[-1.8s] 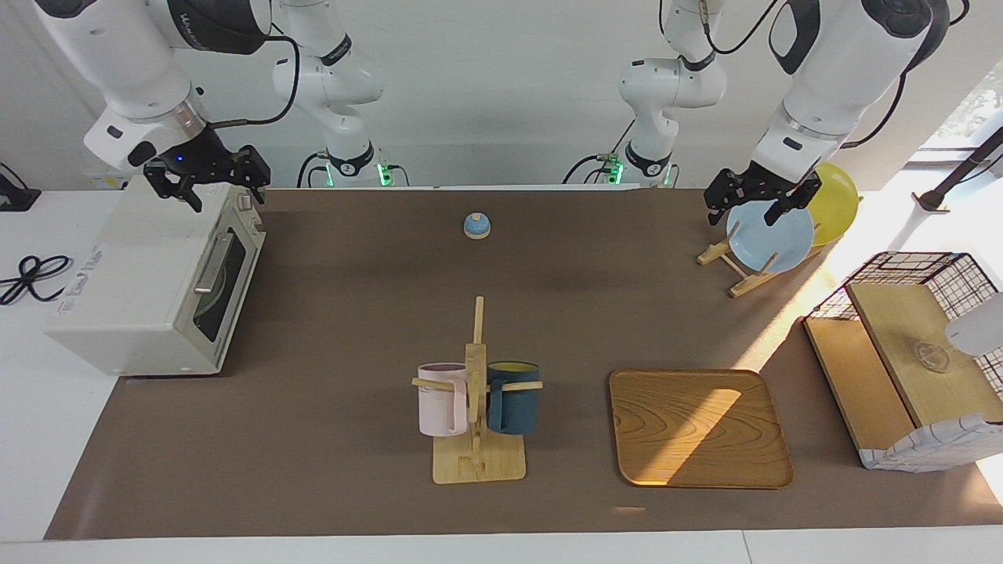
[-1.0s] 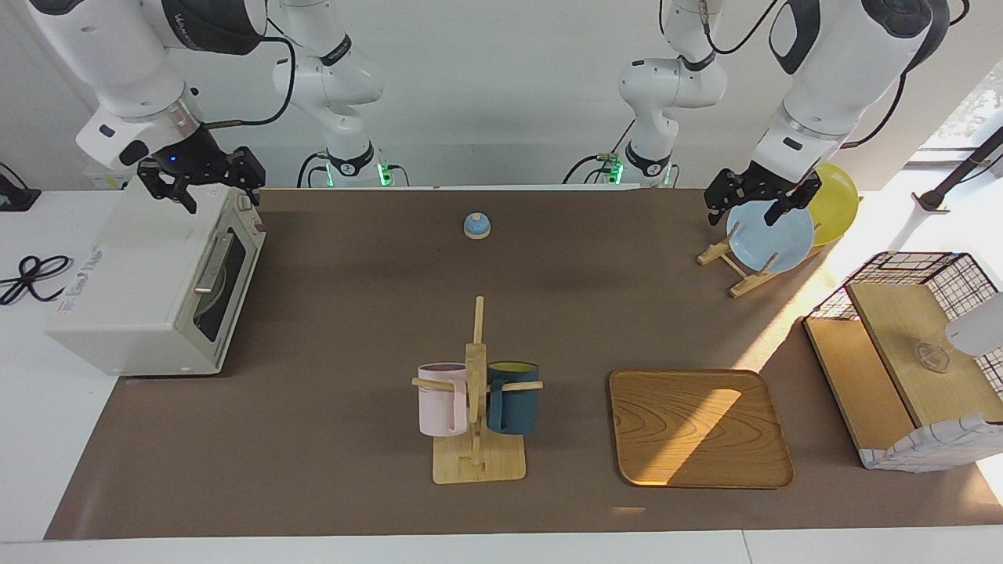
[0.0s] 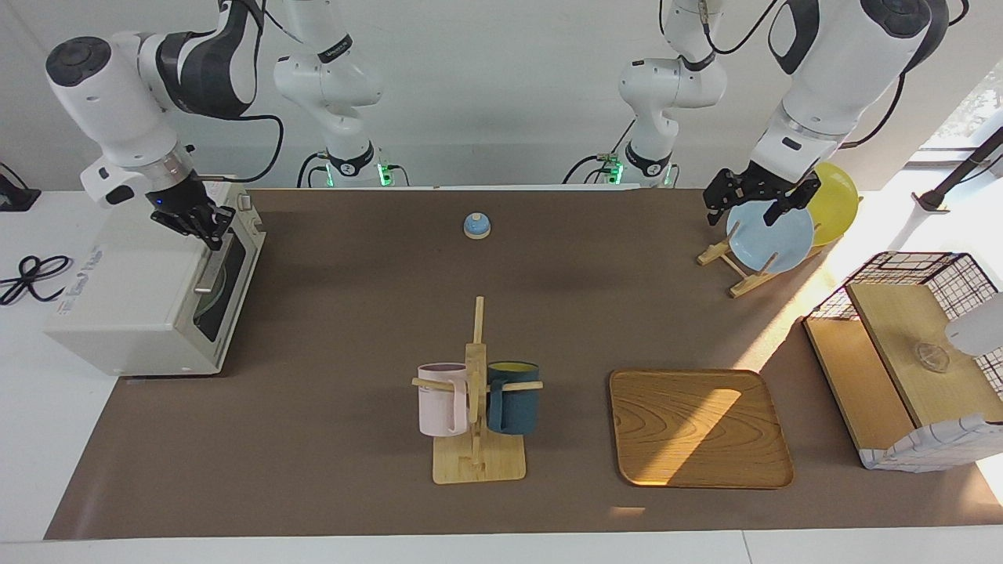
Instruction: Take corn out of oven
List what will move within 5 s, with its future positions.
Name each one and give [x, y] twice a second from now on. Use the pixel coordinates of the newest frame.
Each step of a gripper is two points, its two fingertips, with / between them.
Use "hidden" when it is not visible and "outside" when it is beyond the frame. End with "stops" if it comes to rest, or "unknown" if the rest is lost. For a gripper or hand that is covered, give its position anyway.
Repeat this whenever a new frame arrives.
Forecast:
toaster oven door: [219, 288] [219, 288] [219, 288] [228, 288] [253, 295] [268, 304] stops
pale green plate: hidden hidden hidden [208, 290] [208, 290] [215, 290] [219, 290] [224, 291] [224, 291] [226, 291] [263, 295]
yellow corn cob: hidden hidden hidden [197, 284] [207, 284] [223, 285] [231, 286] [233, 287] [233, 287] [236, 288] [272, 289]
robot's right gripper: [216, 246]/[216, 247] [216, 254]/[216, 254] [214, 258]/[215, 258] [247, 264]/[248, 264] [288, 284]/[289, 284] [315, 312]/[315, 312] [332, 321]/[333, 321] [312, 306]/[318, 306] [254, 288]/[285, 291] [267, 289]/[283, 291] [290, 288]/[292, 288]

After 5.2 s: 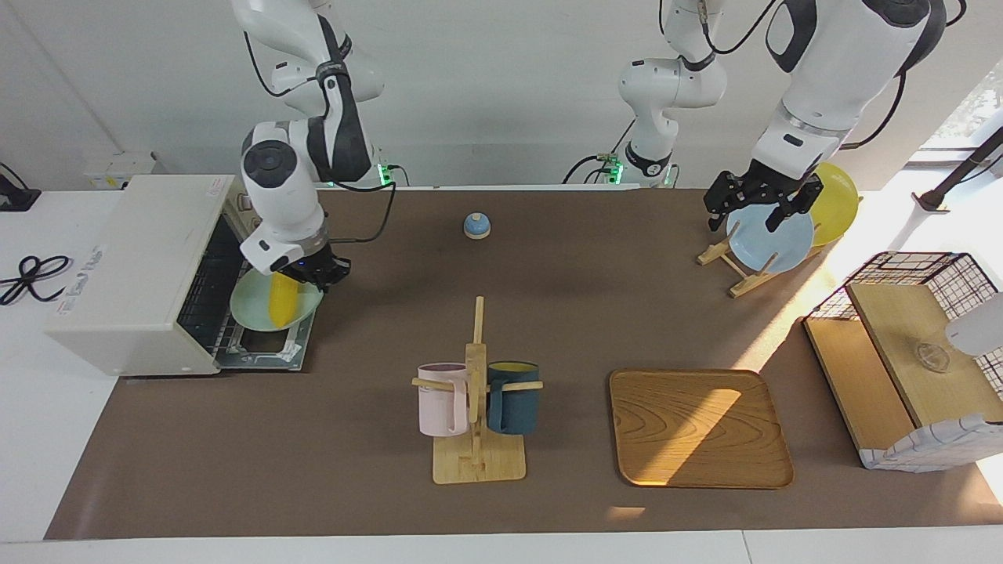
pale green plate: [276, 296] [369, 306] [422, 316] [461, 309] [471, 306] stops
yellow corn cob: [285, 290] [337, 297] [390, 306] [441, 282] [459, 288] [465, 297] [470, 304] stops
robot's left gripper: [717, 227]/[770, 227] [715, 228]/[769, 228] [713, 228]/[766, 228] [708, 228]/[761, 229] [703, 230]/[756, 231] [698, 230]/[750, 232] [690, 231]/[743, 234] [648, 246]/[698, 253] [568, 266]/[615, 281] [499, 272]/[538, 295] [467, 278]/[498, 305]
robot's right gripper: [321, 290]/[322, 290] [427, 302]/[429, 302] [468, 321]/[470, 321] [512, 307]/[513, 307] [510, 313]/[513, 313] [501, 310]/[527, 316] [487, 303]/[517, 311] [398, 303]/[399, 303] [342, 297]/[342, 297] [321, 304]/[321, 304] [315, 298]/[315, 298]

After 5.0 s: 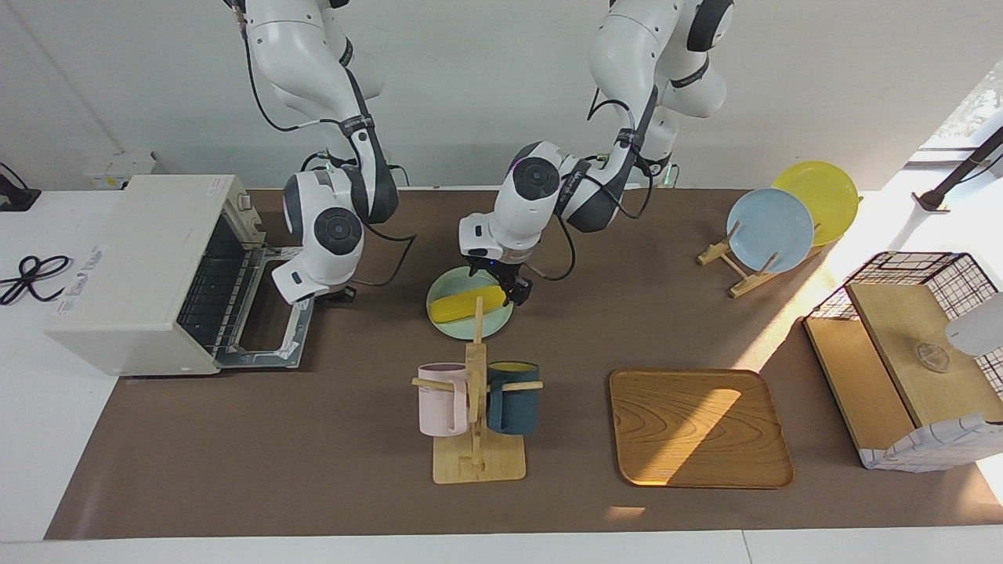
toaster oven door: [271, 306] [243, 290] [224, 288] stops
yellow corn cob: [470, 304] [470, 304] [470, 304] [470, 302] [468, 301] [465, 297] [514, 301] [620, 329] [691, 391] [704, 425] [701, 425]
robot's left gripper: [465, 277]/[496, 305] [451, 279]/[480, 308] [453, 289]/[481, 318] [449, 285]/[476, 314] [453, 286]/[478, 313] [456, 293]/[472, 309] [486, 291]/[507, 306] [617, 320]/[644, 328] [683, 394]/[709, 395] [690, 431]/[715, 429] [683, 426]/[715, 423]
robot's right gripper: [314, 296]/[314, 296] [259, 263]/[259, 263] [223, 250]/[224, 250] [214, 217]/[225, 219] [221, 201]/[262, 206] [213, 195]/[269, 199] stops

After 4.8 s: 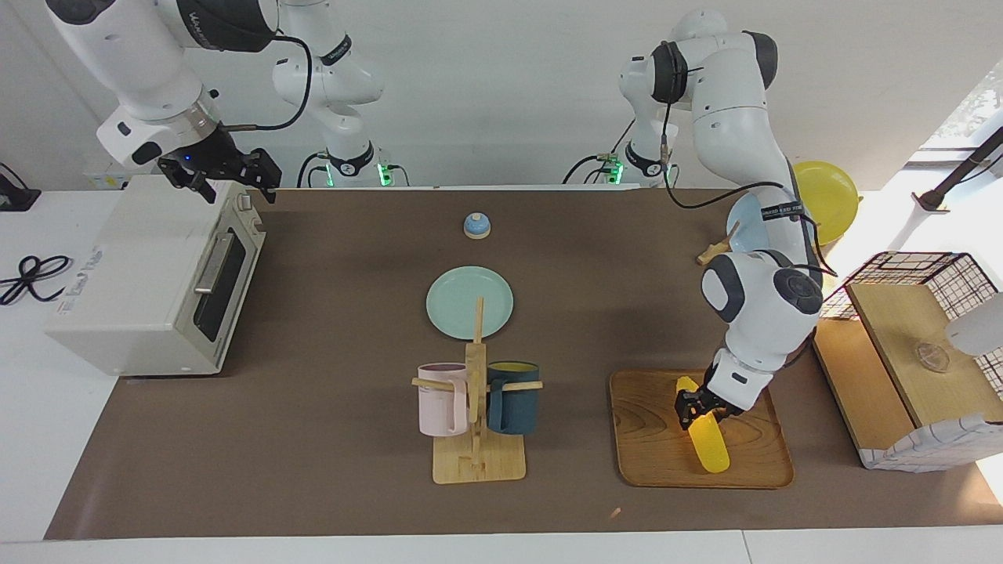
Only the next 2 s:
robot's left gripper: [688, 427]/[712, 425] [682, 419]/[726, 416] [715, 359]/[763, 359] [739, 282]/[789, 280] [754, 204]/[804, 203]

